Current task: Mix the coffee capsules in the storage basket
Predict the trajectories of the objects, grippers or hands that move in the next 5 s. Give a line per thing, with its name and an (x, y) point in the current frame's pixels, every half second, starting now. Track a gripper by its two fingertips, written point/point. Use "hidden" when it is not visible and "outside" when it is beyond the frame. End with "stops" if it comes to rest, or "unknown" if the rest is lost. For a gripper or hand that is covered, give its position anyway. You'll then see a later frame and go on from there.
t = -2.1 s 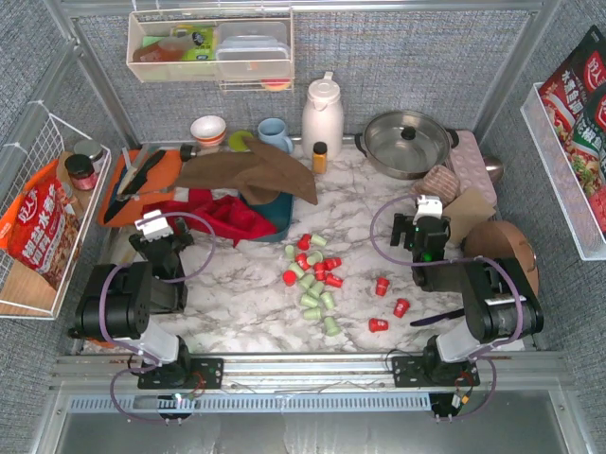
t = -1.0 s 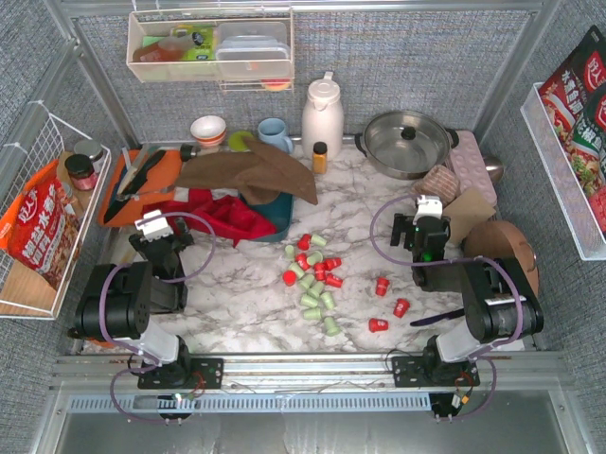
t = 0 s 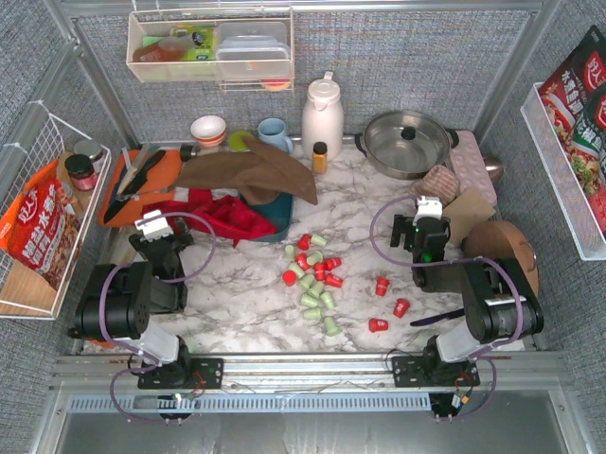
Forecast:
robot's left gripper: (148, 234)/(178, 222) (148, 234)/(178, 222) (148, 234)/(178, 222) (148, 234)/(178, 222) (148, 234)/(178, 222) (148, 234)/(178, 222) (148, 234)/(178, 222) (131, 204)/(162, 187) (168, 207)/(194, 190) (210, 240)/(238, 235) (219, 234)/(246, 246)
robot's right gripper: (399, 227)/(429, 229) (399, 227)/(429, 229) (399, 227)/(429, 229) (399, 227)/(429, 229) (405, 187)/(439, 192) (396, 191)/(427, 203) (327, 224)/(354, 209) (314, 228)/(338, 208) (331, 231)/(357, 212) stops

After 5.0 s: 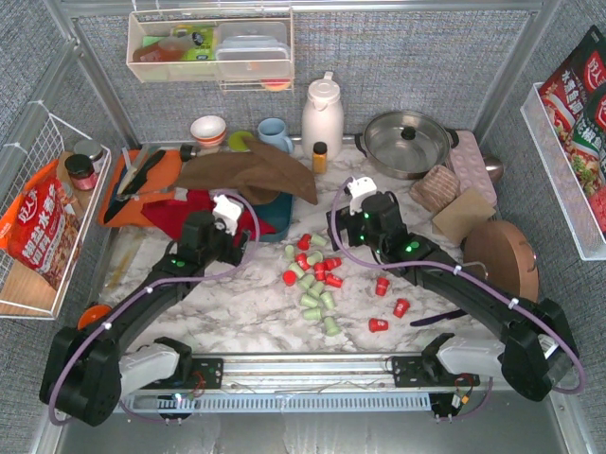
red cloth: (206, 216) (204, 216) (220, 223) (230, 221) (158, 162) (173, 195) (176, 202) (174, 199) (163, 189) stops
robot's left gripper: (218, 234)/(246, 246) (232, 243)/(234, 244) (232, 210)/(232, 210) (200, 155)/(200, 155) (135, 97)/(135, 97) (132, 145)/(132, 145) (122, 189)/(145, 171) (133, 160)/(165, 144) (235, 175)/(260, 194) (260, 180)/(272, 206) (266, 175)/(269, 180)
robot's right gripper: (329, 229)/(358, 216) (333, 228)/(362, 214) (338, 226)/(368, 212) (342, 225)/(373, 212) (342, 224)/(373, 212) (342, 224)/(373, 212) (349, 224)/(381, 214) (350, 227)/(383, 218) stops

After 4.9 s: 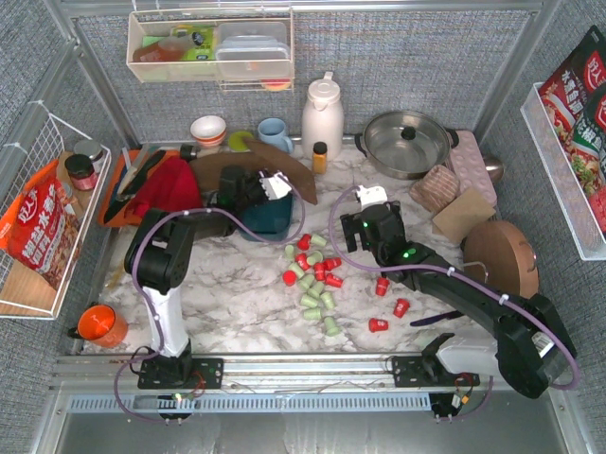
red cloth: (163, 189) (163, 191) (165, 201) (165, 206) (165, 212) (165, 213) (148, 205) (140, 201) stops
brown cloth: (252, 173) (241, 167) (218, 156) (199, 168) (184, 179) (184, 187) (185, 207) (182, 212) stops
teal storage basket: (265, 203) (265, 203) (265, 203) (265, 203) (265, 203) (265, 203) (265, 203) (265, 203) (264, 203) (262, 209) (259, 219)
robot's left gripper: (264, 175)/(271, 187) (251, 144)/(251, 144) (170, 111)/(170, 111) (141, 124)/(141, 124) (122, 154)/(153, 144) (119, 185)/(155, 173) (131, 177)/(164, 162) (214, 217)/(233, 211) (233, 213)/(241, 210) (226, 219)/(229, 218) (229, 231)/(232, 231)
robot's right gripper: (352, 231)/(384, 222) (352, 231)/(385, 222) (352, 231)/(384, 222) (349, 233)/(381, 224) (344, 234)/(375, 225) (340, 235)/(371, 227) (340, 238)/(371, 230) (345, 244)/(377, 237) (348, 248)/(379, 241) (347, 249)/(378, 243) (338, 265)/(362, 256)

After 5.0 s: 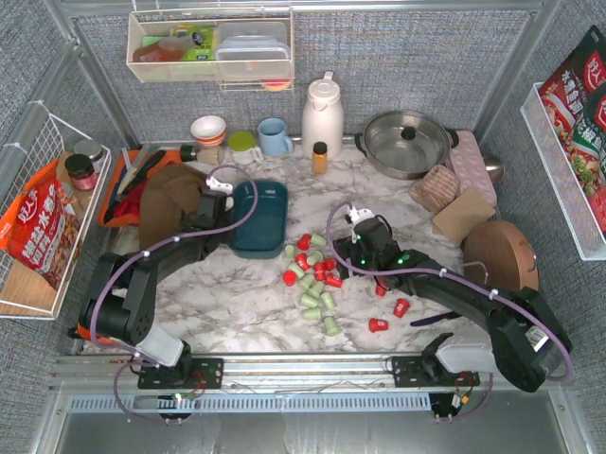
teal storage basket: (259, 219) (249, 216) (249, 217) (249, 217) (249, 217) (252, 218) (257, 222) (258, 218) (256, 206) (254, 205) (253, 214)
robot's left gripper: (229, 231)/(232, 231) (218, 227)/(223, 227) (216, 226)/(230, 226) (208, 200)/(234, 197) (212, 219)/(238, 214) (216, 227)/(227, 225) (227, 225)/(229, 225) (226, 225)/(228, 225) (225, 215)/(227, 215) (229, 218)/(231, 218) (219, 226)/(231, 223)
robot's right gripper: (337, 265)/(362, 256) (329, 271)/(343, 262) (325, 277)/(338, 264) (325, 279)/(335, 265) (324, 283)/(332, 272) (325, 283)/(332, 273) (324, 282)/(331, 273) (324, 281)/(331, 272) (326, 276)/(335, 268) (329, 274)/(338, 267) (329, 269)/(338, 261)

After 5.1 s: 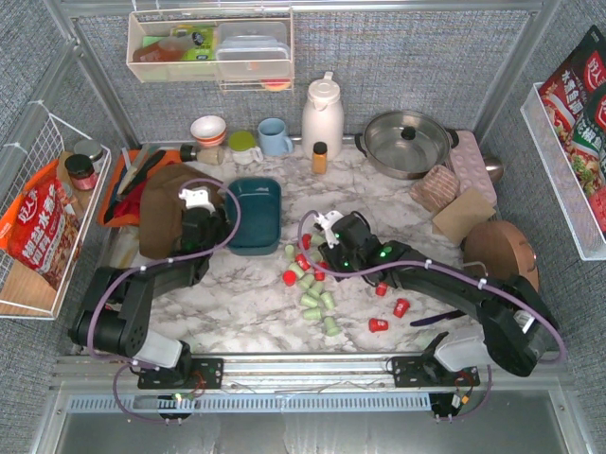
red coffee capsule: hidden hidden (331, 226) (321, 232) (322, 237) (321, 236) (317, 235) (269, 191) hidden hidden (259, 202)
robot's left gripper: (214, 224)/(233, 220) (221, 203)/(252, 207) (290, 216)/(308, 246) (317, 220)/(329, 249) (319, 222)/(330, 247) (323, 229)/(330, 245) (316, 226)/(324, 242) (263, 187)/(279, 193) (250, 192)/(265, 191) (247, 201)/(266, 199) (238, 191)/(266, 188)
robot's right gripper: (330, 268)/(338, 261) (330, 242)/(341, 238) (325, 222)/(335, 220) (317, 231)/(325, 228) (318, 232)/(326, 229) (319, 234)/(328, 231) (323, 234)/(339, 229) (348, 234)/(369, 228) (341, 247)/(362, 241) (325, 258)/(345, 251) (325, 263)/(342, 256)

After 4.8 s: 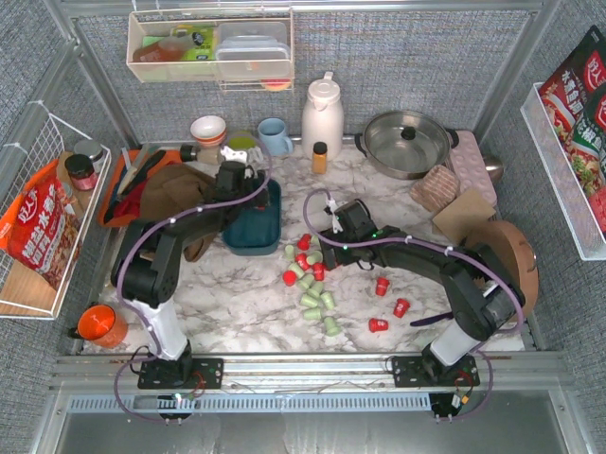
red coffee capsule: hidden hidden hidden (329, 242) (322, 244) (319, 242) (310, 235) (282, 209) hidden hidden hidden
robot's left gripper: (240, 196)/(268, 193) (235, 190)/(264, 187) (244, 201)/(271, 200) (284, 224)/(303, 249) (316, 220)/(329, 252) (325, 229)/(331, 246) (320, 227)/(326, 242) (274, 201)/(287, 208) (255, 186)/(267, 186) (254, 205)/(266, 202) (245, 204)/(270, 199)
robot's right gripper: (324, 262)/(343, 255) (325, 264)/(339, 258) (326, 261)/(337, 256) (328, 240)/(340, 235) (321, 242)/(332, 237) (318, 241)/(328, 236) (322, 242)/(338, 235) (344, 241)/(363, 233) (344, 247)/(363, 239) (335, 262)/(353, 254) (325, 278)/(340, 270)

